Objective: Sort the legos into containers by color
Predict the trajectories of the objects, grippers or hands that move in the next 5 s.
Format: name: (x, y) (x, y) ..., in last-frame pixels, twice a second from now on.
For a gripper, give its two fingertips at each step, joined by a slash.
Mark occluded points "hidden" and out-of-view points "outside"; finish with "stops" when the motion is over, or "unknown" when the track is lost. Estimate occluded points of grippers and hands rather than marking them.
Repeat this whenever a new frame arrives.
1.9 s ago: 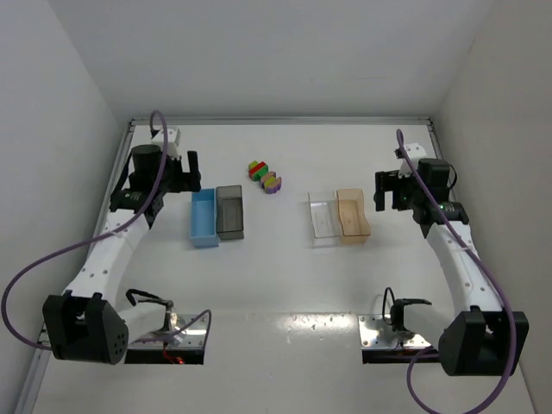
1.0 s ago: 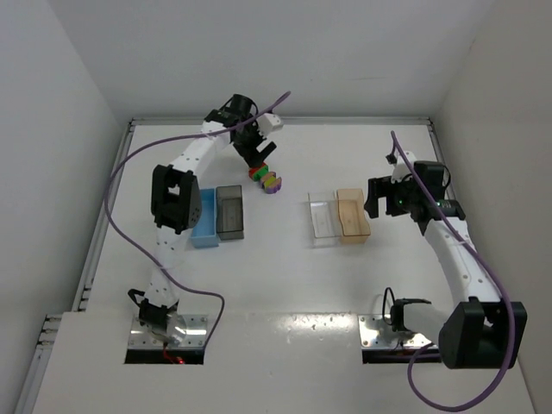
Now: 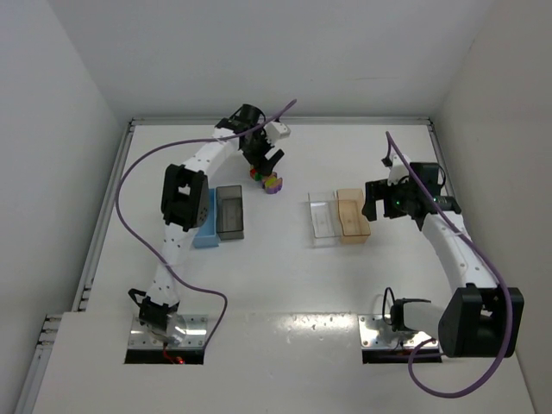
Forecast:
small lime square brick: (254, 168) (256, 168) (256, 169) (257, 181) (251, 211) (250, 218) (256, 221) (266, 216) (277, 206) (284, 201) (288, 202)
red brick: (258, 171) (260, 171) (261, 172) (264, 182) (256, 206) (251, 212) hidden (270, 204) (276, 198) (283, 193) (285, 194)
long flat green brick: (260, 173) (264, 173) (265, 173) hidden (256, 209) hidden hidden hidden hidden hidden hidden
small green square brick: hidden (269, 174) (270, 174) hidden (287, 187) stops
purple rounded brick with orange pattern: (268, 179) (273, 176) (275, 174) hidden (289, 180) stops
lime rounded brick: (271, 182) (278, 177) (281, 174) (285, 178) (291, 176) stops
purple rounded brick with orange pattern: (274, 186) (283, 178) (287, 175) (289, 176) (291, 173) stops
robot's left gripper: (257, 157)/(271, 174) (262, 155)/(277, 169) (272, 162)/(278, 167) (271, 174)/(278, 180) (278, 188)/(284, 196) (266, 201)/(276, 215) (246, 213)/(254, 231) (249, 222)/(252, 230) (266, 200)/(272, 207) (272, 201)/(279, 208) (275, 201)/(281, 208)
robot's right gripper: (363, 211)/(391, 205) (363, 211)/(391, 205) (363, 212)/(391, 206) (362, 212)/(390, 206) (363, 211)/(391, 204) (357, 215)/(383, 207) (354, 219)/(378, 210) (349, 223)/(371, 212) (318, 219)/(331, 214) (301, 209)/(318, 204) (288, 202)/(304, 200)

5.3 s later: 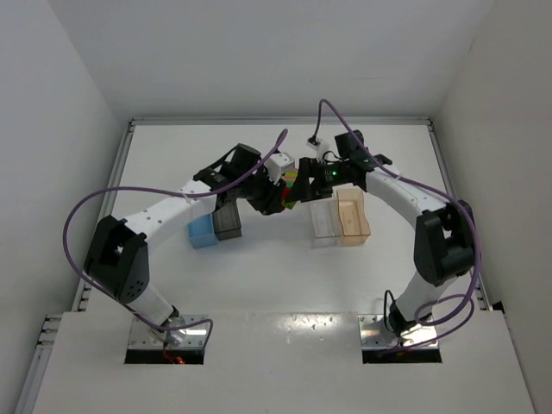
small lime square brick: (290, 203) (294, 203) (304, 204) (344, 199) (354, 221) (352, 225) stops
red brick: (285, 195) (282, 189) (272, 173) (269, 174) (269, 174) (273, 181) (278, 188) (283, 194) (285, 197) (285, 198) (288, 203)
robot's left gripper: (276, 202)/(282, 209) (276, 201)/(282, 208) (261, 179)/(270, 184) (259, 180)/(267, 185) (259, 180)/(267, 185) (264, 189)/(272, 195) (268, 193)/(275, 199) (276, 200)/(283, 206) (277, 201)/(284, 207) (277, 202)/(283, 208) (267, 194)/(280, 207)
robot's right gripper: (286, 200)/(300, 200) (288, 198)/(291, 198) (300, 201)/(305, 201) (349, 196)/(357, 195) (349, 213)/(365, 209) (315, 197)/(326, 194) (296, 190)/(305, 193) (286, 185)/(298, 187) (282, 189)/(294, 190) (285, 191)/(290, 191) (289, 195)/(293, 194)

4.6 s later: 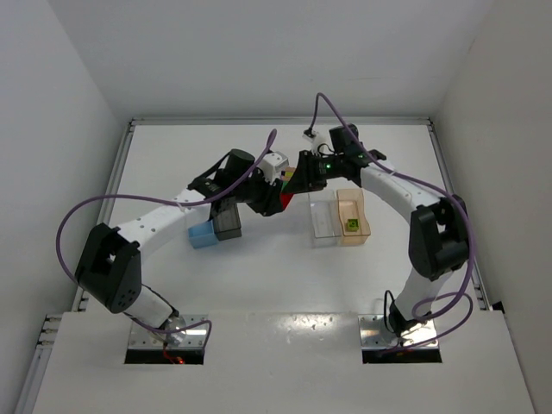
red brick: (285, 198) (289, 204) (288, 211) (287, 212) (287, 212) (287, 213) (286, 214) (292, 217) (317, 220) (328, 219) (326, 222)
long flat green brick: (282, 194) (284, 201) (283, 208) (282, 208) (281, 209) (282, 210) (281, 212) (274, 206) (248, 184) (231, 182) (224, 192)
robot's left gripper: (276, 202)/(284, 208) (266, 193)/(276, 205) (279, 200)/(280, 208) (280, 201)/(281, 207) (281, 204)/(281, 206) (282, 205)/(284, 211) (283, 208)/(284, 210) (269, 197)/(270, 200) (246, 179)/(250, 182) (225, 178)/(232, 181) (218, 185)/(226, 187)
robot's right gripper: (285, 191)/(290, 191) (290, 195)/(293, 194) (290, 202)/(291, 201) (289, 203)/(290, 202) (287, 202)/(288, 201) (286, 204)/(288, 202) (286, 205)/(287, 203) (294, 209)/(295, 207) (318, 213)/(323, 210) (328, 210)/(335, 207) (318, 210)/(333, 203)

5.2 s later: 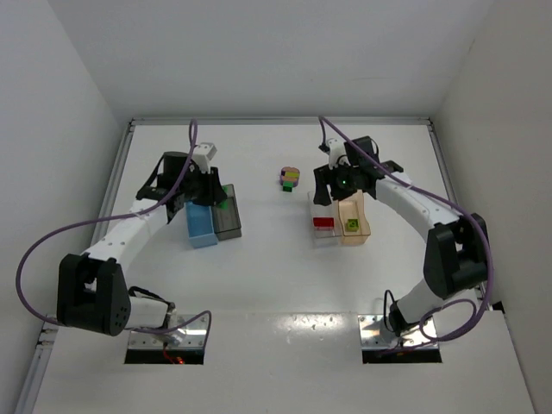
long flat green brick: (223, 198) (224, 217) (224, 218) (223, 218) (223, 218) (223, 218) (223, 218) hidden hidden (223, 218) (223, 218)
purple rounded brick with orange pattern: (289, 180) (289, 180) hidden hidden hidden hidden hidden hidden hidden (277, 196) (279, 204)
lime rounded brick: (292, 175) (292, 175) hidden hidden hidden hidden hidden hidden hidden (281, 192) (284, 200)
purple rounded brick with orange pattern: (291, 172) (291, 172) hidden hidden hidden hidden hidden hidden hidden (284, 189) (287, 196)
robot's left gripper: (219, 194)/(226, 195) (217, 207)/(229, 208) (226, 192)/(242, 194) (268, 195)/(285, 199) (277, 189)/(295, 192) (279, 188)/(296, 191) (281, 190)/(295, 192) (283, 182)/(297, 184) (283, 185)/(292, 186) (266, 199)/(273, 205) (271, 204)/(277, 212)
robot's right gripper: (315, 201)/(330, 194) (314, 195)/(329, 189) (313, 192)/(328, 185) (337, 174)/(361, 170) (352, 169)/(376, 168) (351, 169)/(375, 169) (350, 170)/(374, 171) (349, 172)/(372, 172) (347, 174)/(370, 174) (320, 183)/(336, 184) (302, 186)/(307, 189)

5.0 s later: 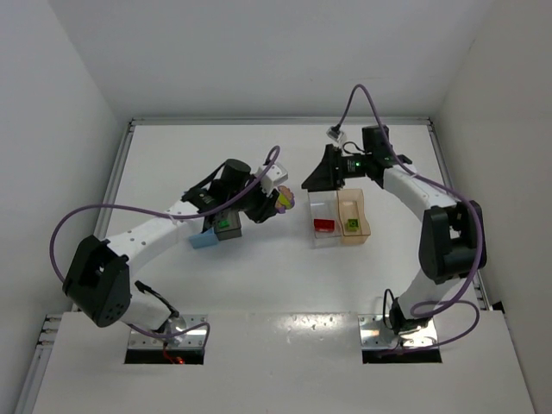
purple rounded brick with orange pattern: (279, 204) (282, 204) (283, 205) (283, 204) (289, 194) (293, 192) (294, 193) (293, 193) (282, 196) (275, 204) (272, 210)
lime rounded brick: (284, 200) (286, 201) (287, 202) (287, 201) (295, 191) (299, 189) (300, 191) (299, 191) (289, 193) (282, 200) (278, 206)
purple rounded brick with orange pattern: (287, 196) (290, 197) (292, 198) (292, 198) (300, 188) (303, 186) (304, 187) (303, 187) (293, 189) (286, 195) (281, 199)
robot's left gripper: (271, 204)/(277, 212) (273, 205)/(279, 213) (274, 206)/(280, 214) (273, 205)/(279, 213) (260, 204)/(266, 211) (234, 195)/(243, 200) (215, 210)/(224, 213) (215, 207)/(237, 214) (256, 199)/(260, 209) (265, 206)/(265, 212) (269, 206)/(268, 210)
robot's right gripper: (302, 185)/(308, 189) (294, 194)/(302, 197) (289, 198)/(293, 199) (291, 196)/(293, 197) (302, 184)/(305, 186) (303, 185)/(306, 186) (304, 186)/(307, 187) (304, 187)/(307, 188) (293, 188)/(294, 189) (286, 195)/(286, 195) (280, 200)/(280, 201)

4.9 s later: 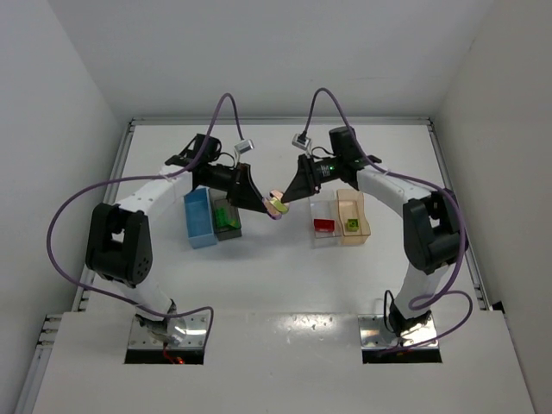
purple rounded brick with orange pattern: (272, 210) (271, 214) (259, 225) (207, 193) (165, 174) (161, 173) (160, 173) (168, 174) (203, 182) (250, 191) (262, 205)
lime rounded brick: (279, 205) (276, 208) (263, 218) (206, 186) (163, 166) (159, 167) (157, 167) (165, 167) (203, 174) (254, 183) (266, 198)
purple rounded brick with orange pattern: (281, 199) (279, 200) (286, 187) (272, 209) (244, 194) (201, 203) (198, 213) (199, 225) stops
robot's left gripper: (268, 205)/(267, 210) (269, 209)/(269, 211) (255, 219)/(256, 223) (197, 191)/(207, 194) (154, 176)/(166, 175) (151, 176)/(162, 174) (149, 176)/(160, 173) (154, 176)/(164, 174) (189, 179)/(195, 178) (246, 180)/(248, 183) (257, 197)/(258, 202)
robot's right gripper: (281, 200)/(281, 200) (279, 200)/(280, 201) (287, 187)/(289, 187) (271, 208)/(275, 205) (241, 195)/(247, 192) (201, 200)/(207, 198) (196, 212)/(202, 211) (187, 214)/(203, 210) (247, 177)/(261, 163) (276, 211)/(278, 201) (278, 202)/(276, 197)

